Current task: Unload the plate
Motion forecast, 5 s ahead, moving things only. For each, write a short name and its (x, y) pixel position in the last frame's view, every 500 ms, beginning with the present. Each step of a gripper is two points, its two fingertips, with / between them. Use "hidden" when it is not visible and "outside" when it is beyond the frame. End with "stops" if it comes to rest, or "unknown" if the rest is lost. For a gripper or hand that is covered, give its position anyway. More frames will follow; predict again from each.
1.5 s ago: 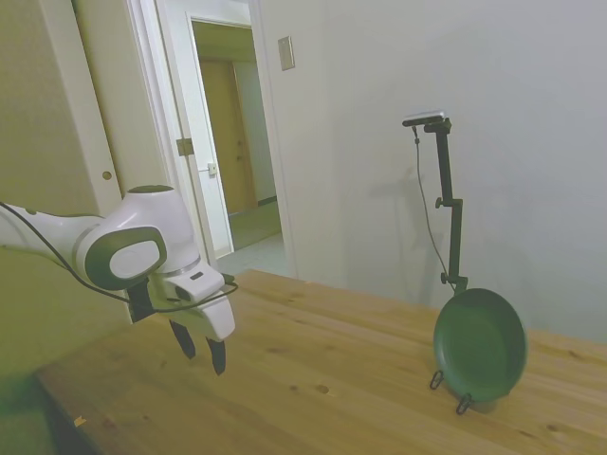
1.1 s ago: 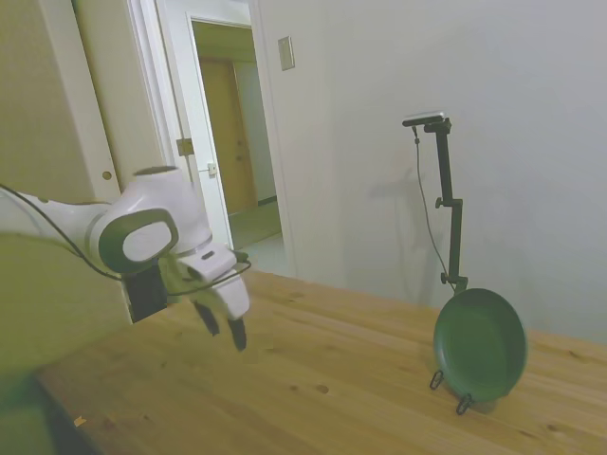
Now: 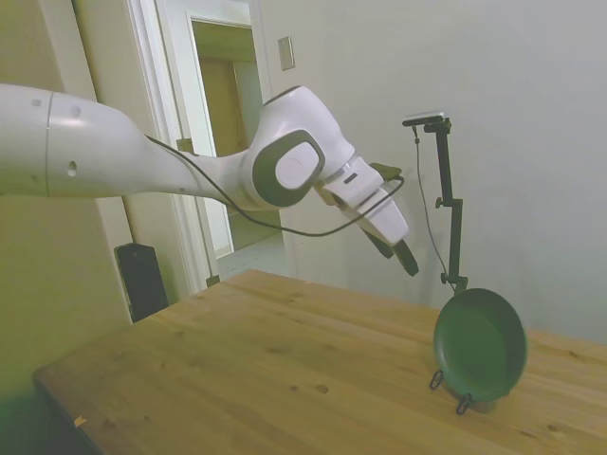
green plate: (481, 345) (481, 345) (481, 345) (481, 345) (481, 345) (481, 345) (481, 345) (501, 347) (503, 332) (457, 288) (360, 277)
black wire plate stand: (472, 364) (472, 364) (472, 364) (472, 364) (472, 364) (472, 364) (472, 364) (494, 368) (500, 368) stops
gripper: (422, 276)/(400, 259) (464, 283)/(445, 257) (458, 286)/(443, 254) (484, 298)/(469, 265) (497, 317)/(481, 282) (497, 315)/(482, 283) (491, 310)/(480, 288) (486, 299)/(484, 294) (483, 285)/(483, 285) (430, 237)/(430, 237) (327, 240)/(327, 240)

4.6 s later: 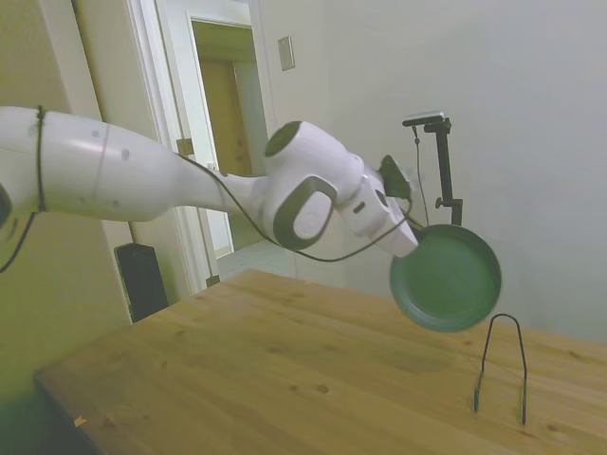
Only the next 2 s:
green plate: (446, 278) (339, 277) (341, 306) (344, 336) (347, 366)
gripper: (405, 228)/(405, 228) (319, 253)/(319, 253) (332, 311)/(332, 311) (338, 334)/(338, 334) (340, 335)/(340, 335)

